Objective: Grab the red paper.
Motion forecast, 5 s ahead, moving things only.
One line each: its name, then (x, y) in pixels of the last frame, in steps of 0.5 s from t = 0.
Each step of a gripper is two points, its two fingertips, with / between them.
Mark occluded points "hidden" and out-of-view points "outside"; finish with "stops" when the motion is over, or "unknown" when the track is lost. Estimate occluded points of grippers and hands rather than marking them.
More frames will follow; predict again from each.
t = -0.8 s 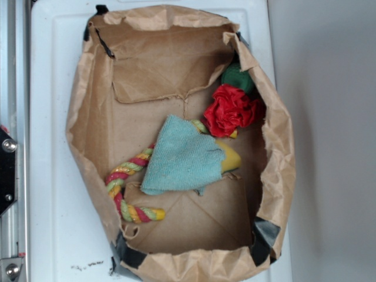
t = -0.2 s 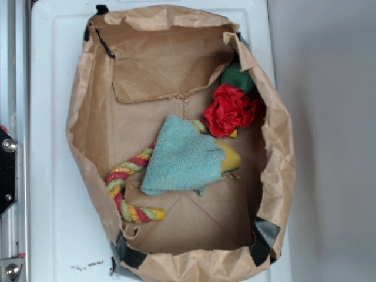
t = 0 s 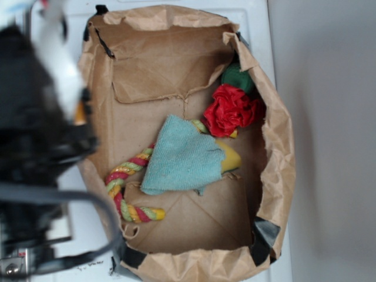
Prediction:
crumpled red paper: (233, 110) (233, 110) (233, 110) (233, 110) (233, 110) (233, 110) (233, 110) (233, 110) (234, 111) (230, 112) (224, 114)
light blue cloth: (180, 157) (180, 157) (180, 157) (180, 157) (180, 157) (180, 157) (180, 157) (180, 157) (180, 157) (177, 158) (172, 158)
yellow sponge: (210, 157) (210, 157) (210, 157) (210, 157) (210, 157) (210, 157) (210, 157) (210, 157) (210, 157) (207, 158) (201, 159)
black robot gripper: (12, 176)/(56, 173) (83, 156)/(127, 148) (133, 141)/(175, 128) (149, 135)/(187, 118) (166, 129)/(199, 107) (192, 112)/(222, 90) (209, 110)/(240, 87) (215, 114)/(248, 92) (217, 117)/(250, 96) (215, 118)/(245, 99) (209, 118)/(236, 104)

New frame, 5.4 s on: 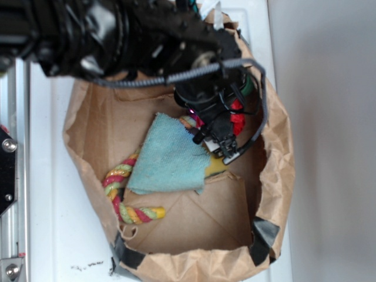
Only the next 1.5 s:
crumpled red paper: (219, 115) (210, 99) (195, 122) (178, 125)
black robot gripper: (205, 118)/(229, 107) (192, 98)/(215, 91) (171, 117)/(197, 114) (151, 118)/(179, 116)

